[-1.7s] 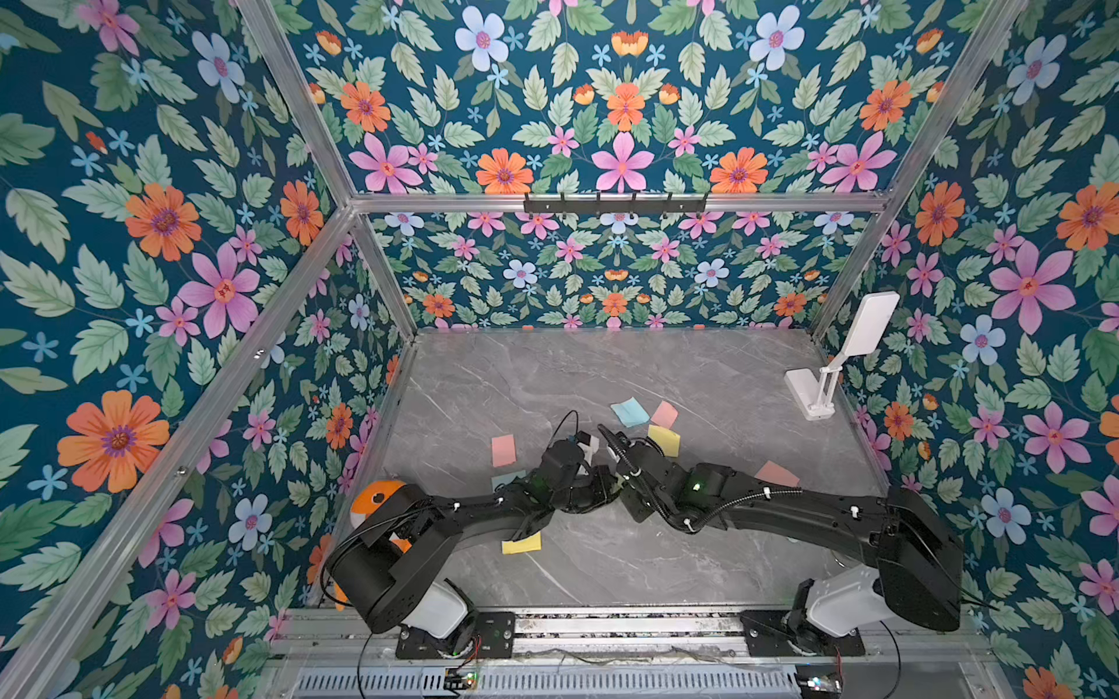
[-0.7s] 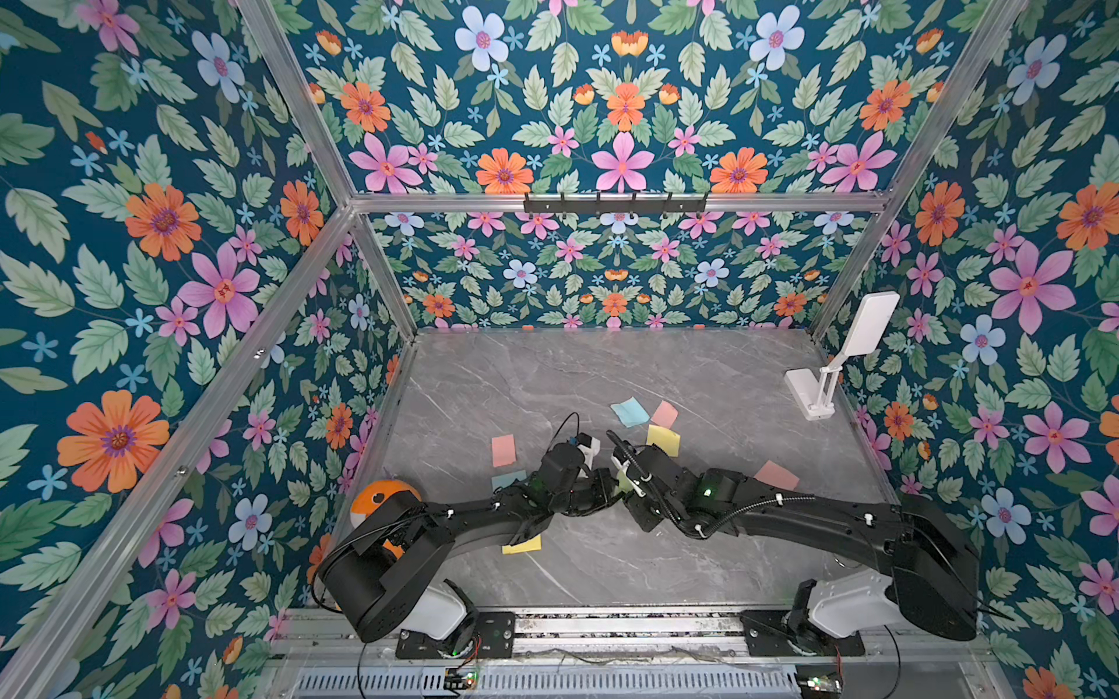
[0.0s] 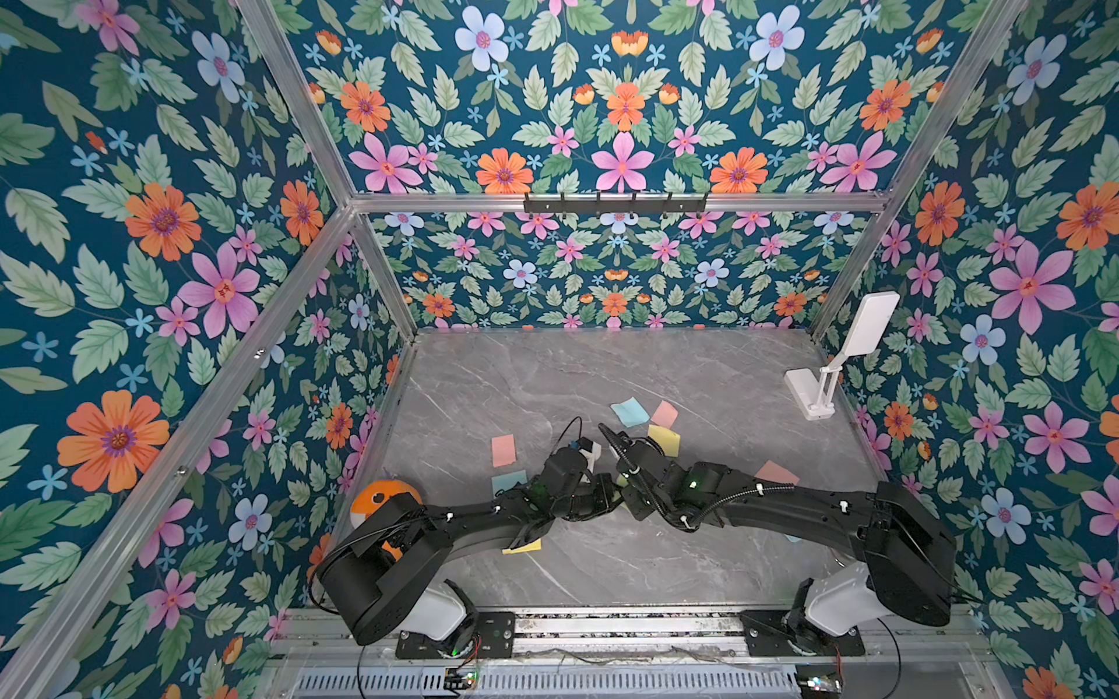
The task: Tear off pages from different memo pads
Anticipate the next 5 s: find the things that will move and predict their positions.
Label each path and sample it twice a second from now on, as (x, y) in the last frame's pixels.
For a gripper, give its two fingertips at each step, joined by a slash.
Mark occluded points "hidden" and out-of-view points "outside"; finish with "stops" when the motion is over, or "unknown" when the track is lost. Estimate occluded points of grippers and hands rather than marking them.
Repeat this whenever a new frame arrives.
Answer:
green memo pad: (621, 486) (595, 470) (568, 454) (553, 444) hidden (553, 444) stops
green memo page: (624, 481) (654, 466) (683, 451) (701, 442) stops
pink memo pad: (775, 481) (775, 481) (775, 481) (775, 481) (775, 481) (758, 482) (733, 483) (725, 482) (723, 478) (694, 475) (655, 476)
pink memo page: (775, 481) (775, 481) (775, 481) (775, 481) (775, 481) (758, 482) (733, 483) (725, 482) (723, 478) (694, 475) (655, 476)
left gripper: (622, 489)/(621, 496) (595, 470)/(593, 479) (567, 452)/(566, 461) (559, 440)/(554, 452) (615, 460)/(608, 474) (664, 480)/(655, 499) (692, 468)/(683, 489) (719, 462)/(711, 484) (703, 464)/(692, 488) (672, 457)/(656, 481) (650, 460)/(636, 480)
right gripper: (624, 481)/(631, 488) (646, 460)/(655, 468) (667, 440)/(678, 449) (716, 439)/(731, 452) (767, 451)/(785, 472) (760, 466)/(780, 488) (734, 481)/(754, 502) (729, 484)/(746, 506) (723, 481)/(739, 499) (696, 480)/(712, 493) (662, 481)/(676, 494)

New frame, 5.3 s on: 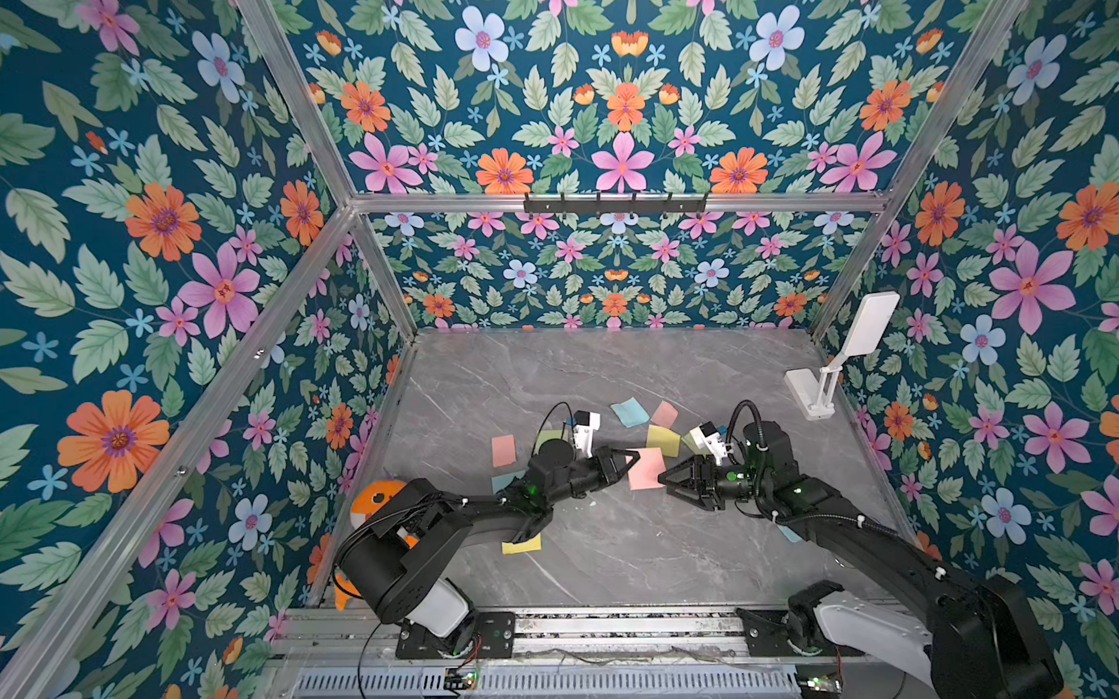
pink memo pad: (647, 468) (636, 483) (630, 491) (627, 496) (626, 500) stops
pink memo page: (647, 468) (636, 483) (630, 491) (627, 496) (626, 500) stops
left gripper: (638, 454)/(628, 472) (631, 467)/(623, 478) (628, 474)/(621, 483) (625, 478)/(618, 487) (620, 483)/(615, 491) stops
right gripper: (659, 477)/(670, 491) (639, 491)/(650, 504) (629, 497)/(640, 510) (624, 499)/(635, 511) stops

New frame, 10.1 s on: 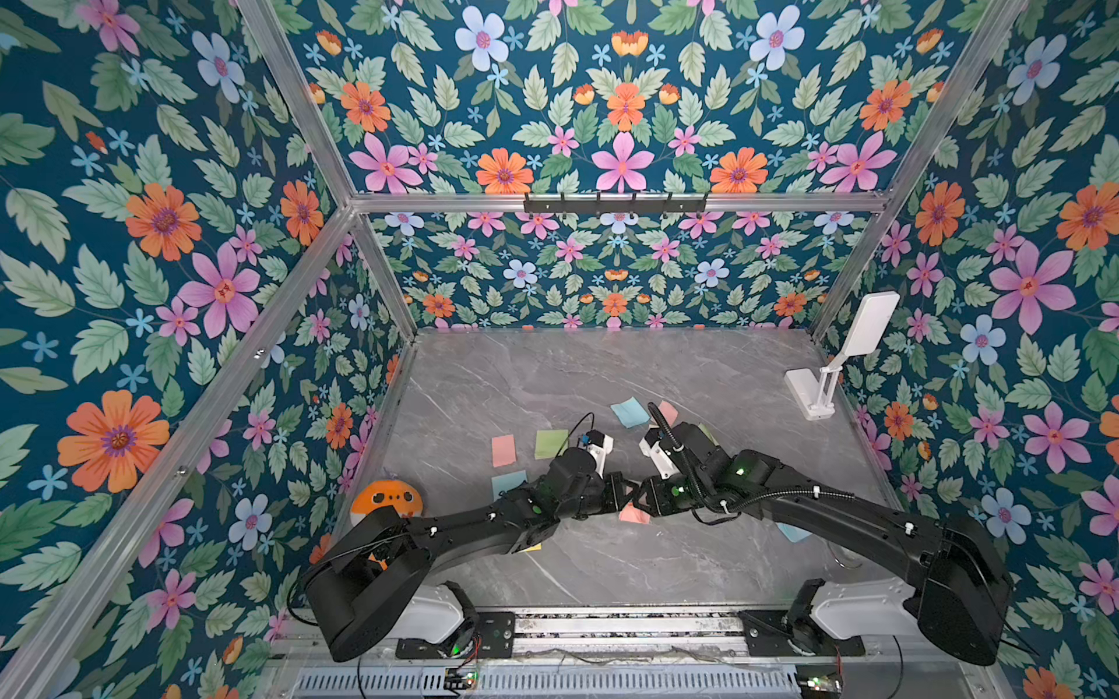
left gripper: (642, 486)/(635, 498) (640, 489)/(632, 500) (638, 492)/(630, 503) (636, 493)/(628, 505) (633, 495)/(626, 505) (631, 495)/(624, 505) (629, 494)/(622, 503) (628, 491)/(621, 502) (629, 490)/(622, 501) (627, 487)/(619, 498) (622, 481)/(611, 496)

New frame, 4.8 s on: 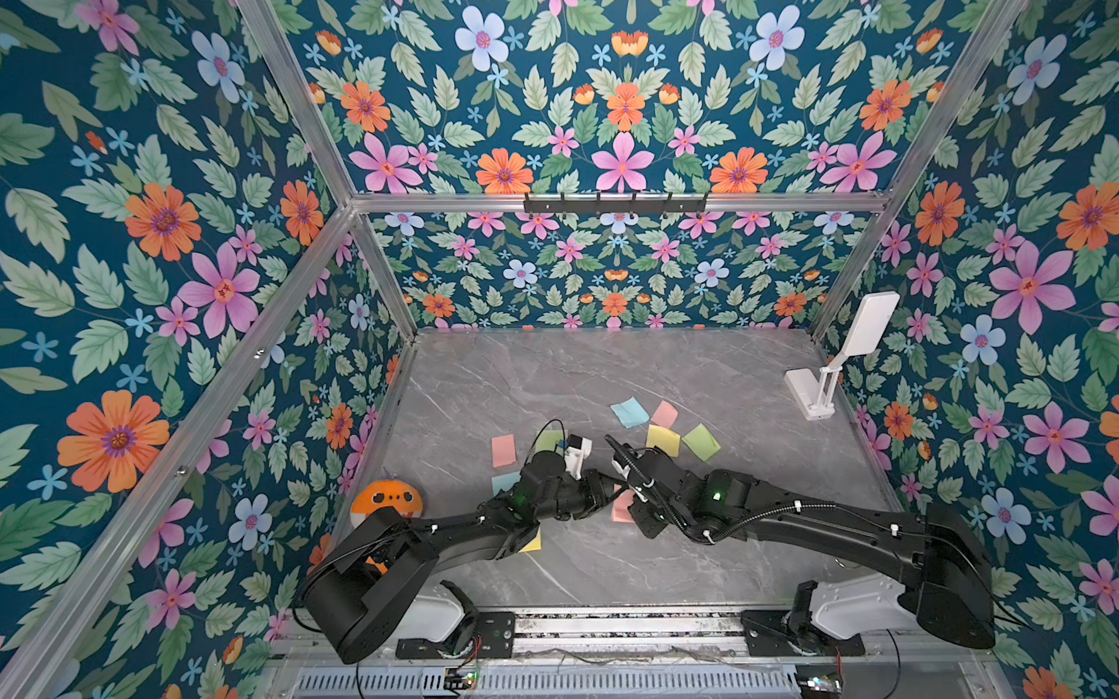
pink memo pad: (629, 507) (634, 486) (635, 485) (633, 486) (631, 481) (627, 481) (622, 485) (617, 489) (617, 493) (612, 496) (608, 488)
pink memo page: (629, 507) (634, 486) (635, 485) (633, 486) (631, 479) (627, 477) (623, 481) (619, 484) (619, 486) (614, 491) (610, 483)
right gripper: (629, 505)/(636, 516) (637, 489)/(644, 499) (638, 490)/(645, 500) (640, 492)/(647, 503) (634, 496)/(642, 506) (629, 494)/(638, 504) (625, 488)/(633, 498) (621, 482)/(629, 493) (624, 488)/(633, 498) (659, 433)/(670, 451) (672, 420)/(681, 435)

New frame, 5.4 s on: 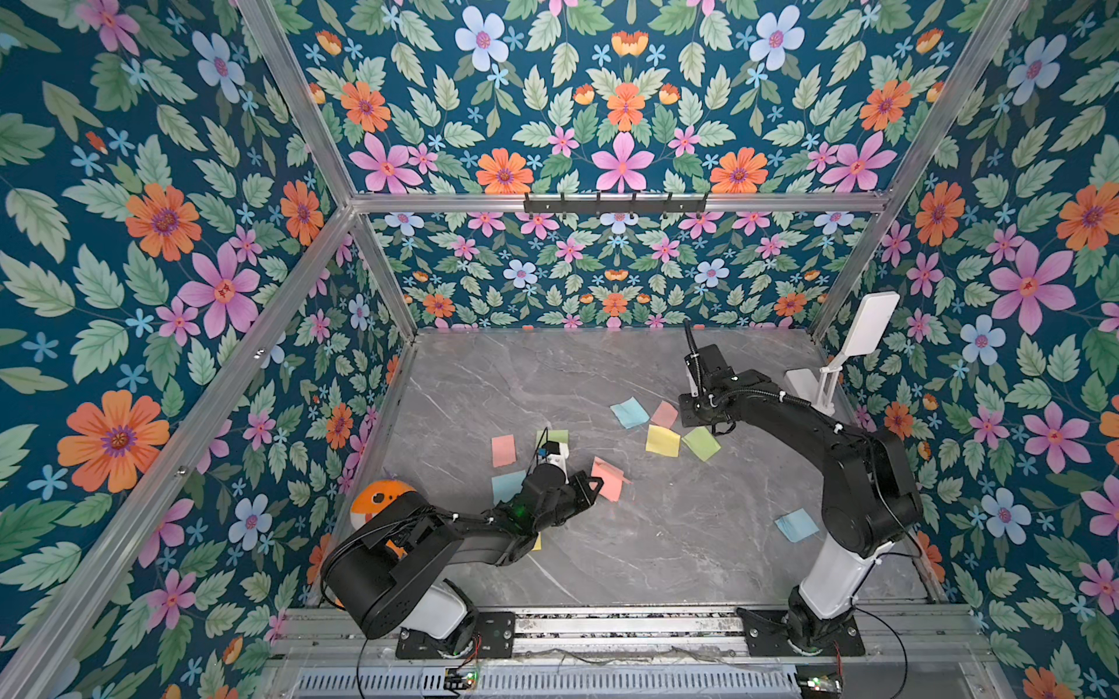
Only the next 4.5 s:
pink memo pad: (605, 481) (615, 479) (617, 481) (605, 483) (595, 483) (584, 485) (574, 488) (572, 489) (572, 489) hidden
pink memo page: (607, 477) (617, 474) (619, 474) (670, 433) (701, 413) stops
blue memo pad: (797, 524) (797, 524) (797, 524) (797, 524) (797, 524) (797, 524) (797, 524) (795, 525) (757, 518) (696, 506)
left gripper: (603, 481)/(596, 491) (614, 475)/(607, 486) (615, 477)/(608, 488) (603, 482)/(596, 492) (594, 482)/(587, 494) (591, 476)/(584, 494) (584, 472)/(577, 493) (576, 469)/(568, 489) (587, 468)/(578, 491) (608, 474)/(598, 497)
right gripper: (682, 409)/(691, 423) (622, 474)/(631, 486) (614, 467)/(622, 475) (659, 427)/(669, 434) (683, 405)/(696, 412) (693, 412)/(705, 424) (723, 450)/(738, 467) (753, 497)/(778, 515) (717, 501)/(743, 516) (682, 497)/(706, 509)

